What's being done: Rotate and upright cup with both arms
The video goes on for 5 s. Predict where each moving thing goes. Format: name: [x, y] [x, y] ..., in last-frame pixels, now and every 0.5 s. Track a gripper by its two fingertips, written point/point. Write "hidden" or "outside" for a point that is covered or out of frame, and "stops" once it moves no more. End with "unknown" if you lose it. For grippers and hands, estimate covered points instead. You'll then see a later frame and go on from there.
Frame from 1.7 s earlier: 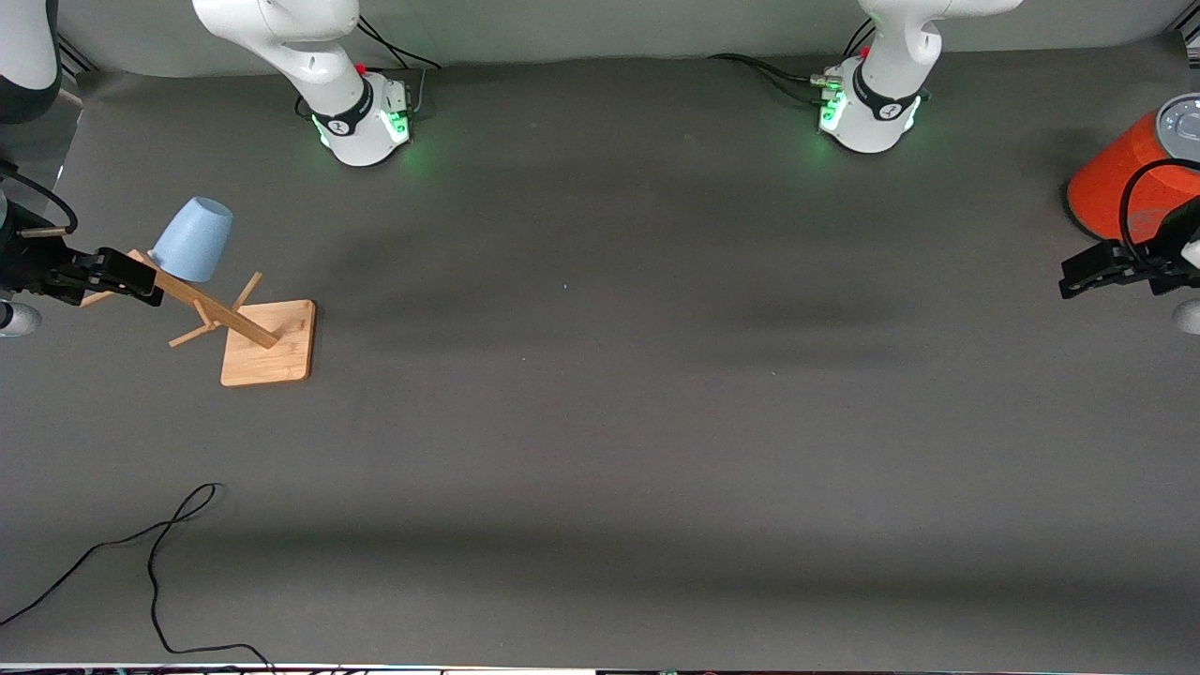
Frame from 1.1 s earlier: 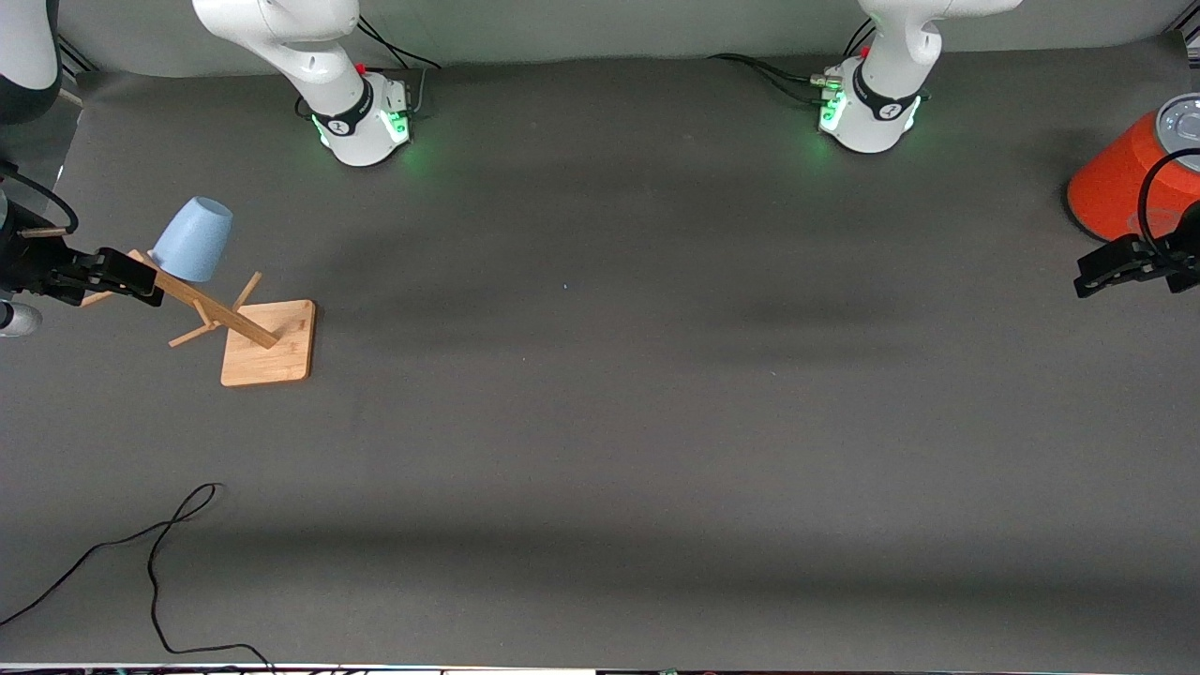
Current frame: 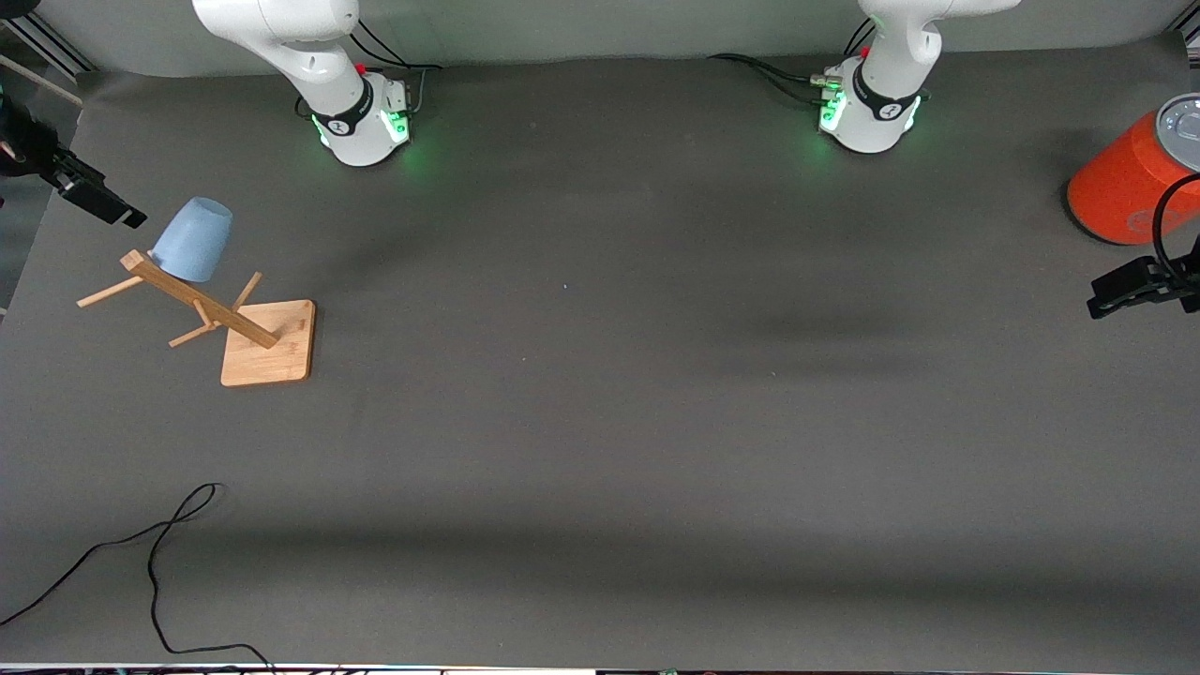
light blue cup: [191, 240] [193, 240] [195, 240] [202, 233] [211, 219] [294, 174] [441, 178] [577, 239] [647, 299] [662, 318] [668, 323]
robot's left gripper: [1096, 310]/[1182, 305] [1054, 305]/[1138, 304] [1052, 301]/[1136, 300] [1052, 300]/[1135, 298] [1051, 300]/[1134, 299] [1042, 299]/[1125, 300] [1018, 288]/[1100, 291] [1007, 280]/[1087, 283] [1008, 284]/[1087, 287] [1016, 288]/[1095, 289] [1015, 292]/[1093, 293]
robot's right gripper: [101, 184]/[140, 221] [143, 214]/[176, 251] [180, 231]/[210, 266] [187, 236]/[212, 265] [201, 216]/[225, 246] [276, 167]/[299, 200] [430, 150]/[450, 188] [578, 231]/[589, 275] [641, 284]/[644, 325] [654, 303]/[655, 340] [654, 303]/[656, 347]

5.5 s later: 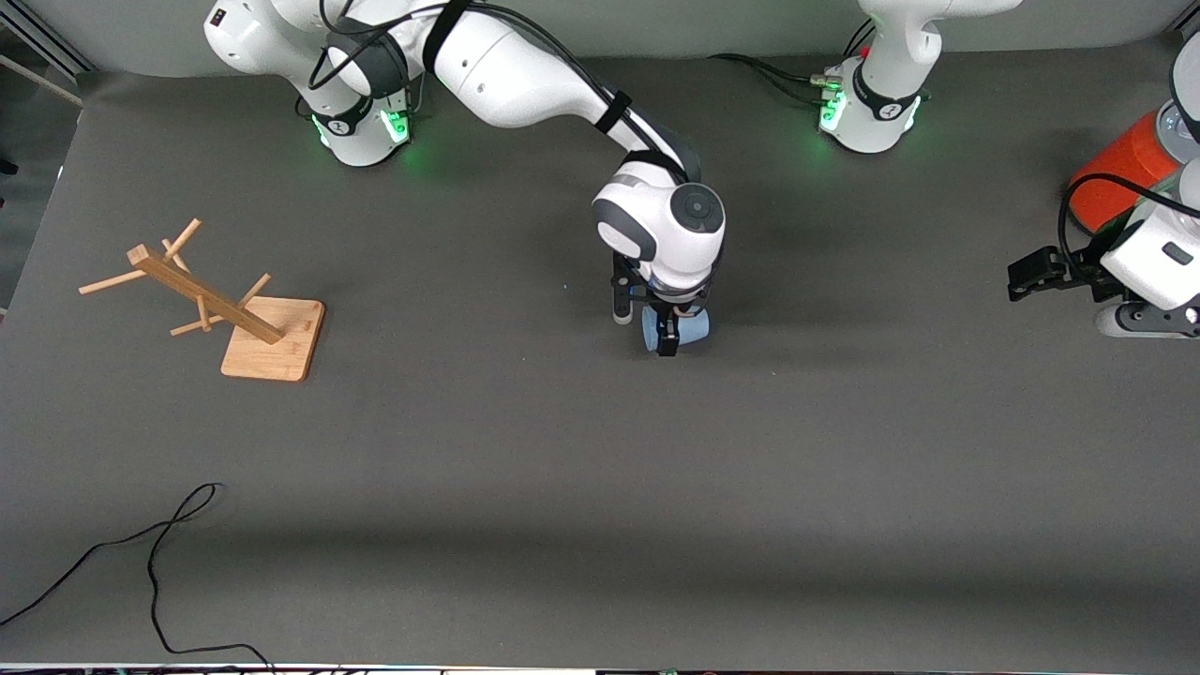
light blue cup: [675, 326] [674, 324] [674, 321] [673, 319] [673, 315] [673, 312] [672, 310] [671, 309] [670, 308] [710, 310] [771, 313]
robot's left gripper: [1014, 294]/[1092, 295] [1014, 294]/[1092, 295] [952, 291]/[1029, 292] [764, 311]/[833, 300] [599, 354]/[656, 340] [612, 340]/[661, 331] [620, 317]/[658, 320] [639, 313]/[671, 322] [664, 319]/[671, 321] [694, 308]/[697, 308] [798, 306]/[804, 305]
robot's right gripper: [658, 306]/[661, 350] [626, 252]/[636, 303] [452, 243]/[486, 301] [243, 271]/[299, 316] [130, 297]/[194, 320] [91, 317]/[163, 322] [82, 317]/[155, 318] [77, 314]/[152, 314] [79, 312]/[154, 311] [79, 306]/[154, 304] [84, 294]/[157, 292]

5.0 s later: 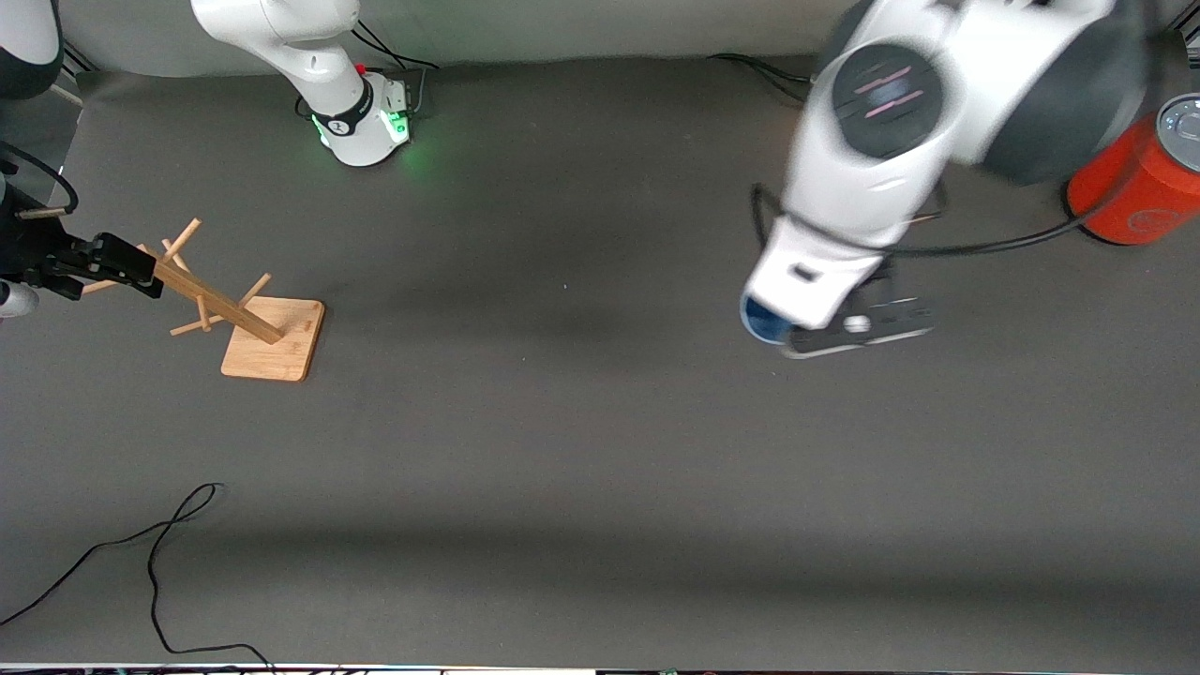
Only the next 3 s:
light blue cup: [771, 313] [729, 340] [691, 363] [672, 369] stops
robot's left gripper: [798, 306]/[804, 305] [752, 339]/[757, 337] [700, 360]/[704, 359] [688, 368]/[691, 366] [676, 378]/[711, 358] [797, 383]/[861, 359] [999, 375]/[1072, 359]

